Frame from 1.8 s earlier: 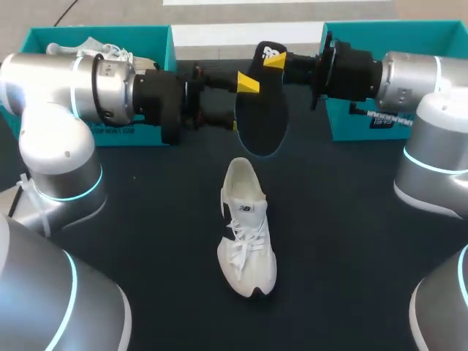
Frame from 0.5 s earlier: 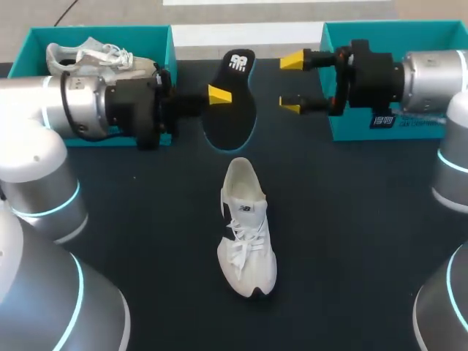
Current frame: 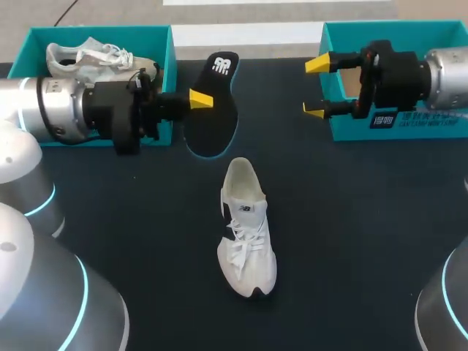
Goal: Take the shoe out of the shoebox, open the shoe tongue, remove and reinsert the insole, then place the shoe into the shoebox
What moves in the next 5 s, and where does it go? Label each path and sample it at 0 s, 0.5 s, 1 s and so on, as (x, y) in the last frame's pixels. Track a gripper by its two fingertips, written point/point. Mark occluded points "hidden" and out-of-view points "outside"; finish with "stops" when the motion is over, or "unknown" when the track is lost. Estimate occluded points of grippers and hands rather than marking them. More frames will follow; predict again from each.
black and blue insole: (214, 107) (211, 109) (210, 110) (210, 111) (211, 110) (212, 108) (214, 112) (214, 122) (224, 124) (233, 127) (235, 130)
robot's left gripper: (212, 106)/(212, 109) (210, 109)/(210, 111) (210, 107)/(210, 110) (207, 113)/(207, 117) (208, 110)/(207, 113) (211, 110)/(211, 112) (213, 106)/(212, 106) (213, 107)/(213, 106) (219, 107)/(219, 106) (231, 110)/(231, 108) (233, 113)/(233, 111)
robot's right gripper: (304, 74)/(303, 108) (309, 74)/(306, 109) (309, 74)/(306, 109) (309, 74)/(306, 109) (309, 74)/(306, 109) (309, 74)/(306, 109) (309, 74)/(306, 109) (309, 74)/(306, 109) (303, 83)/(301, 117) (292, 93)/(294, 126) (278, 97)/(292, 126)

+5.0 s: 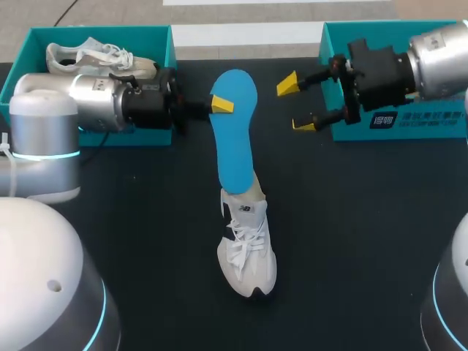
robot's right gripper: (278, 97)/(292, 126) (256, 94)/(285, 123) (250, 89)/(287, 111) (241, 94)/(285, 101) (222, 102)/(269, 103) (207, 111)/(255, 105) (202, 112)/(251, 106) (199, 110)/(248, 106) (221, 104)/(268, 106) (251, 102)/(291, 112) (267, 103)/(296, 120)

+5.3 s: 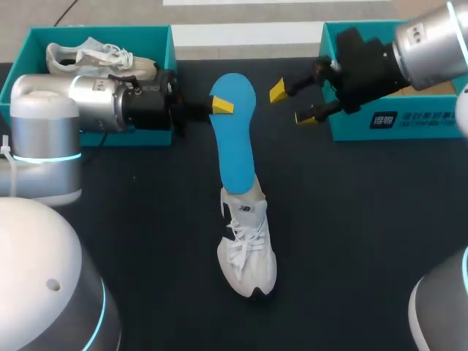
black and blue insole: (235, 131) (235, 131) (235, 123) (235, 116) (227, 94) (223, 74) (216, 67) (214, 74) (214, 83) (215, 91) (218, 97)
robot's left gripper: (233, 114)/(232, 112) (233, 114)/(232, 112) (233, 114)/(232, 112) (235, 108)/(235, 107) (226, 89)/(226, 89) (222, 77)/(222, 78) (218, 76)/(218, 78) (213, 87)/(213, 90) (214, 89)/(214, 91) (213, 89)/(214, 91) (217, 97)/(217, 99)
robot's right gripper: (271, 102)/(294, 120) (282, 110)/(293, 132) (285, 111)/(291, 134) (284, 110)/(291, 133) (284, 109)/(291, 133) (284, 109)/(291, 133) (284, 109)/(291, 133) (284, 109)/(291, 133) (284, 109)/(291, 133) (284, 109)/(291, 133) (279, 108)/(286, 132)

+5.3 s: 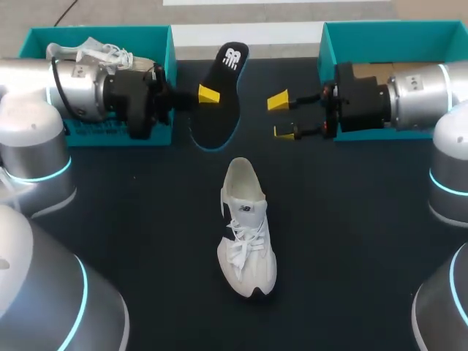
black and blue insole: (219, 100) (233, 105) (241, 103) (243, 103) (245, 102) (247, 103) (246, 96) (245, 94) (245, 94) (246, 96) (248, 103)
robot's left gripper: (219, 102)/(219, 104) (231, 110)/(231, 112) (240, 108)/(240, 109) (243, 106)/(243, 108) (245, 107)/(245, 109) (226, 93)/(226, 120) (203, 101)/(201, 141) (197, 112)/(195, 153) (198, 112)/(195, 154) (196, 126)/(188, 167) (194, 144)/(185, 182)
robot's right gripper: (267, 110)/(274, 133) (249, 112)/(253, 128) (241, 117)/(243, 126) (239, 119)/(240, 123) (240, 121)/(240, 122) (242, 122)/(243, 123) (242, 121)/(242, 121) (240, 123)/(241, 123) (240, 123)/(241, 123) (241, 124)/(241, 123) (248, 131)/(248, 131)

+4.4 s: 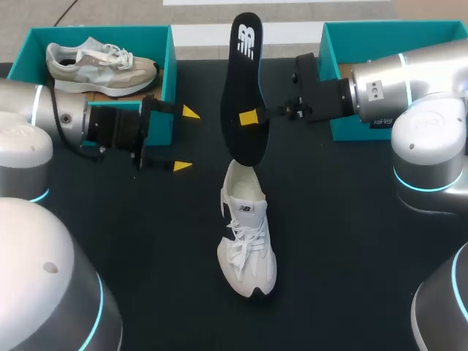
black and blue insole: (245, 94) (248, 102) (247, 109) (240, 116) (235, 125) (236, 134) (238, 141) (238, 150) (238, 160) (238, 170) (241, 170)
robot's left gripper: (197, 123)/(191, 164) (194, 138)/(184, 177) (199, 166)/(191, 203) (206, 172)/(202, 209) (213, 172)/(210, 209) (212, 172)/(210, 208) (215, 169)/(214, 205) stops
robot's right gripper: (240, 123)/(241, 123) (248, 128)/(248, 127) (247, 134)/(247, 134) (242, 140)/(242, 139) (232, 154)/(232, 153) (234, 162)/(234, 162) (236, 170)/(236, 169) (235, 178)/(235, 177) (235, 187)/(235, 187) (236, 200)/(236, 199) (236, 196)/(237, 193)

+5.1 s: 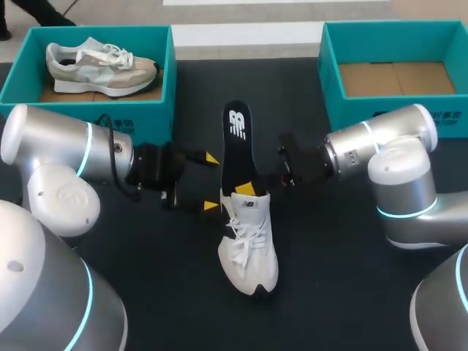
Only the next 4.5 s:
black and blue insole: (242, 169) (241, 169) (241, 170) (239, 183) (241, 188) (242, 192) (244, 196) (244, 200) (244, 207) (244, 212)
robot's right gripper: (237, 196)/(237, 193) (241, 183)/(241, 180) (239, 181)/(239, 180) (238, 195)/(238, 195) (236, 192)/(236, 190) (237, 186)/(237, 185) (238, 203)/(238, 202) (240, 191)/(241, 190) (243, 194)/(243, 194) (241, 202)/(242, 202)

